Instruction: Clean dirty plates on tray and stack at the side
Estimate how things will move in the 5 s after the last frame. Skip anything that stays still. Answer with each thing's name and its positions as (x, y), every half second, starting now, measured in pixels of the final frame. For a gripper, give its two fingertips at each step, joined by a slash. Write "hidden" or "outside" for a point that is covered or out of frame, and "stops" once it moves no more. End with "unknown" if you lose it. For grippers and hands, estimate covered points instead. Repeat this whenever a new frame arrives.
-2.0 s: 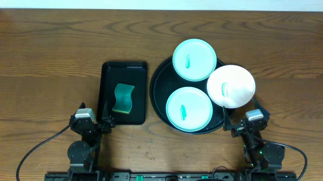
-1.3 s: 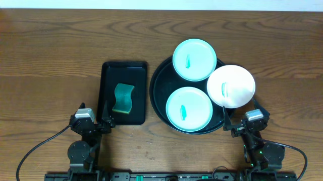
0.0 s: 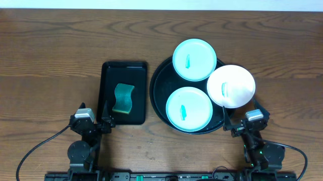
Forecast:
green sponge: (123, 99) (123, 99) (123, 99) (123, 99) (123, 99) (122, 99) (121, 100) (121, 101) (120, 101) (119, 91) (133, 85)
robot's left gripper: (85, 104)/(106, 102) (84, 100)/(106, 98) (85, 84)/(108, 79) (94, 93)/(115, 88) (99, 95)/(118, 89) (114, 98)/(128, 96) (120, 99)/(124, 99) (114, 98)/(126, 97) (121, 102)/(122, 102) (117, 86)/(118, 85) (124, 85)/(126, 85)
robot's right gripper: (224, 107)/(251, 99) (224, 104)/(253, 91) (224, 77)/(248, 68) (211, 86)/(228, 85) (203, 115)/(215, 115) (205, 114)/(218, 114) (206, 113)/(219, 114) (207, 113)/(221, 113) (207, 112)/(222, 114) (204, 113)/(216, 114) (207, 110)/(207, 110)

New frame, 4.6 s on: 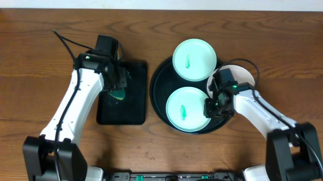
green sponge: (119, 87) (137, 84) (165, 95) (176, 104) (179, 104) (184, 107) (179, 110) (176, 107) (184, 105) (172, 102) (171, 99)
mint green plate: (189, 109) (187, 108) (187, 108) (186, 107) (185, 107) (185, 107) (184, 106) (183, 104) stops
mint green plate: (194, 60) (195, 59) (195, 59) (196, 59) (197, 59) (197, 59) (200, 59) (204, 60) (203, 59) (204, 60) (206, 60)
white plate: (231, 86) (231, 86) (231, 86) (231, 87) (231, 88) (231, 88) (231, 90) (232, 94) stops
robot's left gripper: (116, 85)/(118, 84) (129, 83)/(130, 83) (174, 97)/(176, 97) (172, 107)/(173, 107) (183, 105)/(185, 105) (191, 110)/(192, 110) (173, 111)/(174, 111) (179, 106)/(180, 106) (188, 106)/(189, 106) (167, 101)/(168, 101) (166, 96)/(167, 96)
robot's right gripper: (205, 114)/(212, 114) (207, 109)/(207, 109) (207, 109)/(207, 109) (207, 109)/(207, 109) (206, 110)/(206, 110) (206, 110)/(206, 110) (205, 110)/(205, 110) (203, 111)/(203, 111) stops

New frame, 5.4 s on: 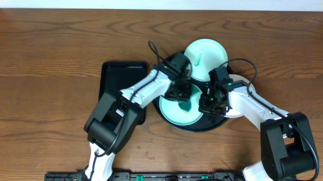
green sponge: (186, 99) (183, 109) (185, 102) (184, 98) (172, 100) (157, 93) (129, 91) (116, 93) stops
mint green plate: (182, 103) (182, 104) (181, 103) (181, 102) (181, 103) (181, 103) (181, 103) (184, 104) (179, 85) (157, 78) (136, 72)
mint green plate: (205, 60) (204, 60) (206, 60) (208, 61) (206, 60) (206, 60) (205, 60) (199, 59) (191, 58) stops
white plate: (232, 96) (232, 95) (231, 96) (231, 97) (231, 97) (231, 96) (232, 96) (230, 90) (229, 82) stops
robot's left gripper: (188, 100)/(189, 100) (180, 108)/(181, 108) (165, 94)/(166, 94) (191, 99)/(192, 99) (163, 97)/(165, 97) (156, 94)/(158, 95) (114, 82)/(116, 82) (107, 91)/(124, 85) (90, 76)/(112, 70) (82, 79)/(105, 72) (83, 79)/(106, 72)
robot's right gripper: (203, 111)/(203, 111) (203, 111)/(203, 111) (202, 111)/(202, 111) (202, 111)/(202, 111) (203, 111)/(203, 111) (203, 111)/(203, 111) (203, 111)/(203, 111) (204, 111)/(204, 111) (199, 77)/(199, 77) (149, 64)/(149, 64) (145, 62)/(145, 62)

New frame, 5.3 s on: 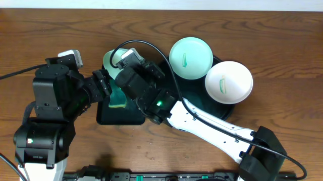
mint green plate: (123, 68) (123, 68) (124, 68) (125, 68) (135, 65) (187, 57) (256, 68) (270, 93) (261, 96) stops
robot's right gripper: (146, 61)/(146, 61) (147, 61)/(147, 61) (147, 61)/(147, 61) (148, 61)/(148, 61) (154, 63)/(154, 63) (210, 53)/(210, 53) (295, 87)/(295, 87) (279, 117)/(279, 117) (266, 104)/(272, 109) (252, 81)/(260, 85) (252, 94)/(252, 94)

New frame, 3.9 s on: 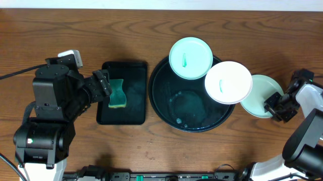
green sponge: (117, 94) (117, 94) (117, 94) (117, 94) (117, 94) (117, 94) (117, 94) (116, 94) (115, 94) (117, 94) (127, 96)
white plate: (229, 82) (229, 84) (230, 86) (216, 85) (181, 104) stops
robot's left gripper: (83, 79)/(106, 72) (83, 79)/(106, 72) (83, 79)/(106, 72) (83, 79)/(106, 72) (83, 79)/(106, 72) (90, 86)/(112, 79) (104, 96)/(122, 90) (111, 95)/(122, 92) (115, 96)/(116, 95) (113, 92)/(115, 91) (127, 95)/(128, 95)
robot's right gripper: (267, 111)/(271, 116) (253, 80)/(261, 83) (252, 93)/(252, 93) (236, 90)/(236, 90) (202, 104)/(204, 105) (211, 88)/(217, 89) (213, 91)/(219, 91) (212, 94)/(218, 94) (213, 94)/(218, 95) (215, 97)/(220, 98) (203, 102)/(207, 102)

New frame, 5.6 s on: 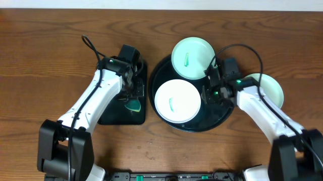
green sponge: (134, 99) (150, 96) (163, 94) (163, 98) (172, 97) (175, 95) (170, 97) (162, 95) (159, 95) (130, 82) (123, 92)
robot's left gripper: (133, 97)/(135, 97) (134, 97)/(135, 97) (173, 95)/(174, 95) (170, 102)/(171, 102) (167, 97)/(168, 97) (187, 102)/(189, 102) (171, 104)/(173, 104) (155, 93)/(156, 94) (151, 94)/(152, 94) (124, 80)/(125, 79) (113, 93)/(121, 90)
robot's right gripper: (202, 95)/(207, 95) (196, 100)/(198, 100) (196, 99)/(196, 99) (196, 100)/(196, 100) (195, 101)/(195, 101) stops

